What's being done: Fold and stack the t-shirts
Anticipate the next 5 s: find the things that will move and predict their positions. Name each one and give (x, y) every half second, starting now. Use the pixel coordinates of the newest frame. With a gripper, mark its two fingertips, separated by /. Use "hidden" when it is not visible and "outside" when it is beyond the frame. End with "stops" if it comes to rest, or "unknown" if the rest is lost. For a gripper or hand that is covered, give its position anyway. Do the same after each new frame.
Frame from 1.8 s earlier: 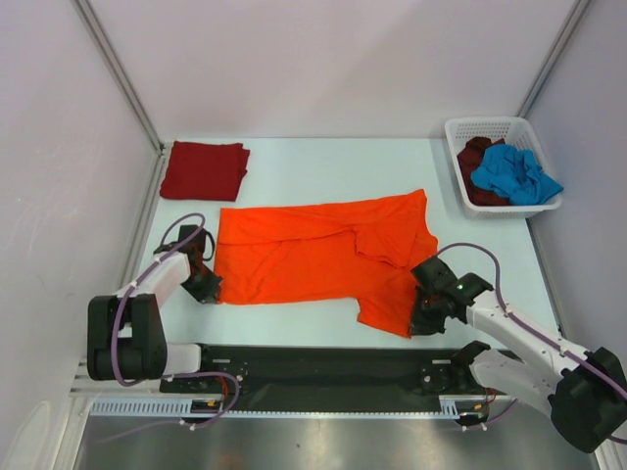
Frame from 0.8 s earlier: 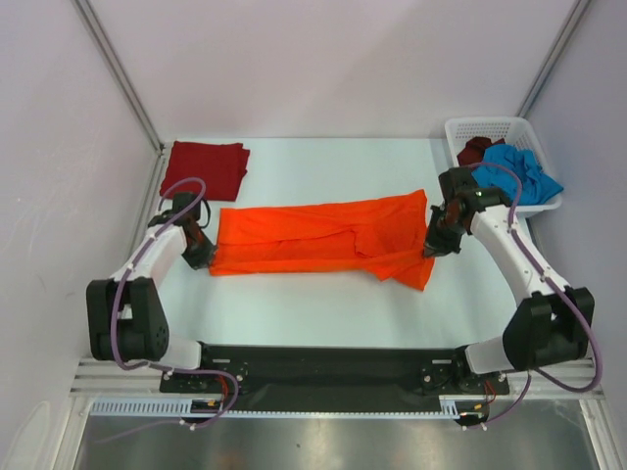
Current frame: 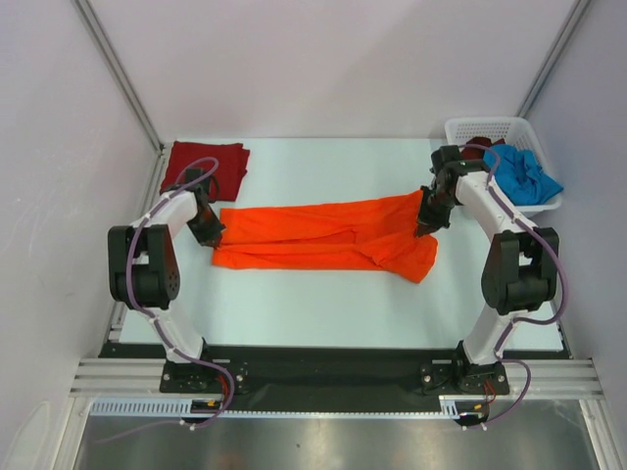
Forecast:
robot's left gripper: (216, 246)/(216, 246) (218, 245)/(218, 245) (218, 242)/(218, 242) (208, 240)/(219, 234) (233, 232)/(237, 230) (237, 247)/(241, 245) (235, 247)/(239, 246) (236, 255)/(237, 254) (230, 260)/(230, 260) stops
robot's right gripper: (417, 235)/(417, 235) (416, 225)/(416, 225) (412, 218)/(412, 218) (409, 216)/(409, 216) (408, 213)/(408, 213) (395, 204)/(406, 210) (414, 232)/(436, 241) (416, 247)/(428, 251) (421, 234)/(421, 234) (420, 235)/(433, 239) (434, 254)/(440, 258)

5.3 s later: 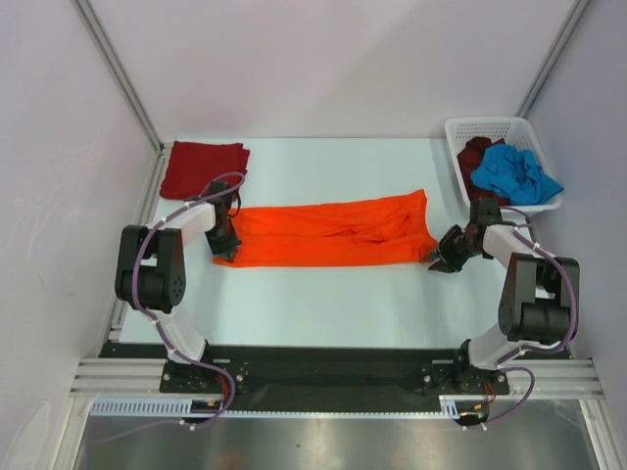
robot's right gripper: (424, 260)/(429, 266) (424, 254)/(430, 263) (430, 254)/(436, 263) (428, 260)/(431, 266) (440, 260)/(440, 260) (443, 263)/(450, 271) (402, 203)/(417, 210) (373, 230)/(386, 235) (377, 239)/(384, 241) (370, 227)/(370, 227) (364, 221)/(364, 221)

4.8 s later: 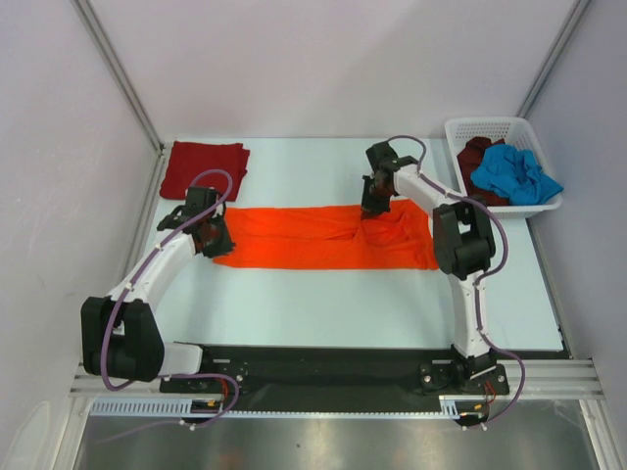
orange t-shirt: (331, 236) (330, 235) (330, 235) (330, 235) (330, 235) (330, 235) (329, 234) (329, 234) (327, 234) (322, 232) (315, 240)
robot's left gripper: (228, 252)/(231, 251) (228, 251)/(231, 251) (228, 251)/(230, 251) (229, 251)/(231, 250) (229, 251)/(232, 250) (230, 252)/(232, 251) (229, 252)/(232, 251) (241, 215)/(245, 214) (243, 222)/(246, 221) (231, 239)/(234, 238) (240, 282)/(243, 281)
robot's right gripper: (363, 219)/(363, 219) (361, 214)/(361, 214) (361, 208)/(375, 209) (394, 200)/(410, 207) (393, 214)/(399, 218) (396, 206)/(396, 206) (389, 205)/(397, 209) (390, 198)/(411, 201) (382, 232)/(402, 237) (376, 227)/(396, 229) (359, 200)/(378, 199)

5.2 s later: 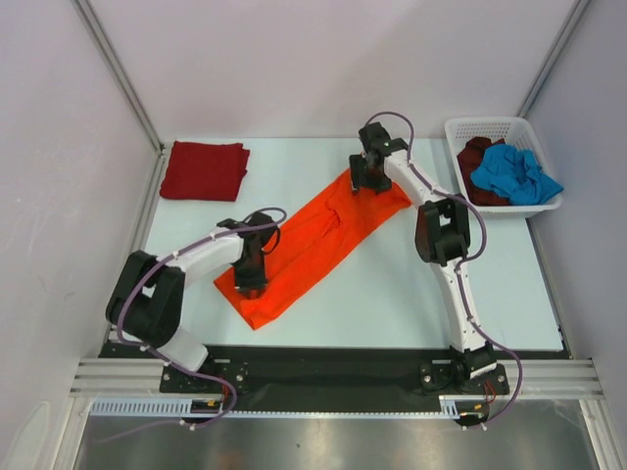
orange t-shirt: (312, 243) (312, 243) (312, 243) (312, 243) (308, 243) (313, 242) (329, 244) (331, 245) (331, 245) (335, 253) (337, 258)
robot's left gripper: (250, 296)/(256, 296) (292, 204)/(302, 203) (342, 187)/(343, 187) (348, 196)/(350, 196) (337, 198)/(338, 198) (323, 205)/(323, 205) (331, 207)/(340, 204) (274, 208)/(288, 208) (233, 257)/(246, 255) (247, 262)/(260, 261) (277, 219)/(290, 218)
robot's right gripper: (356, 194)/(376, 193) (372, 190)/(394, 194) (375, 250)/(375, 250) (347, 252)/(347, 252) (328, 262)/(328, 262) (353, 250)/(353, 250) (376, 251)/(380, 251) (343, 276)/(353, 274) (317, 313)/(322, 310) (356, 337)/(362, 334) (360, 225)/(375, 226)

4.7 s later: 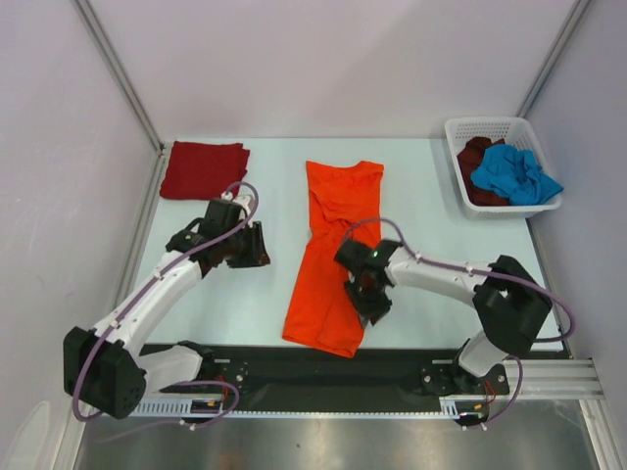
robot's left gripper: (256, 261)/(269, 260) (293, 194)/(303, 193) (320, 198)/(328, 197) (329, 192)/(336, 190) (322, 184)/(333, 182) (291, 157)/(306, 156) (294, 265)/(300, 266) (304, 290)/(308, 290) (305, 314)/(309, 314) (292, 316)/(298, 316) (286, 314)/(295, 313)
robot's right gripper: (363, 325)/(371, 322) (359, 193)/(373, 194) (365, 207)/(377, 207) (366, 207)/(378, 206) (362, 197)/(378, 196) (373, 202)/(395, 202) (355, 309)/(370, 304) (346, 320)/(353, 318) (354, 333)/(358, 332) (369, 334)/(374, 333) (364, 331)/(377, 330)

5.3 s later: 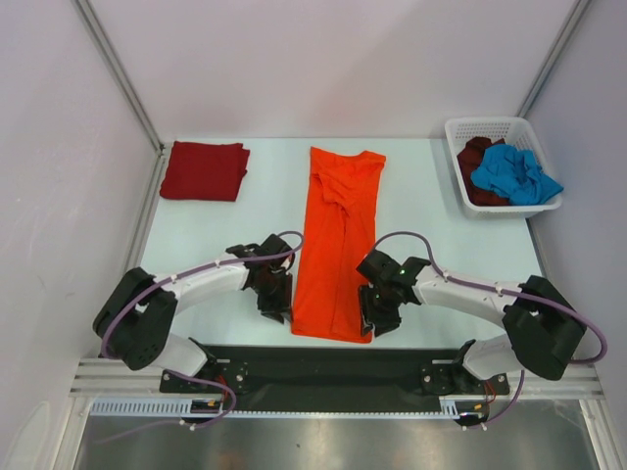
orange t-shirt: (338, 247) (338, 247) (338, 247) (338, 247) (338, 248) (339, 251) (340, 239) (341, 227) (340, 221) (340, 218) (340, 215)
robot's left gripper: (284, 321)/(292, 320) (285, 321)/(297, 319) (290, 324)/(300, 322) (293, 330)/(299, 329) (297, 332)/(297, 332) (292, 337)/(292, 337) (293, 329)/(293, 329) (298, 293)/(298, 293) (304, 255)/(304, 255) (308, 235)/(308, 235) (312, 224)/(312, 224)
robot's right gripper: (362, 334)/(374, 334) (361, 336)/(373, 336) (362, 337)/(373, 338) (364, 338)/(373, 338) (368, 338)/(368, 338) (374, 341)/(374, 341) (368, 334)/(368, 334) (375, 294)/(375, 294) (379, 259)/(379, 259) (373, 234)/(373, 234) (370, 226)/(370, 226)

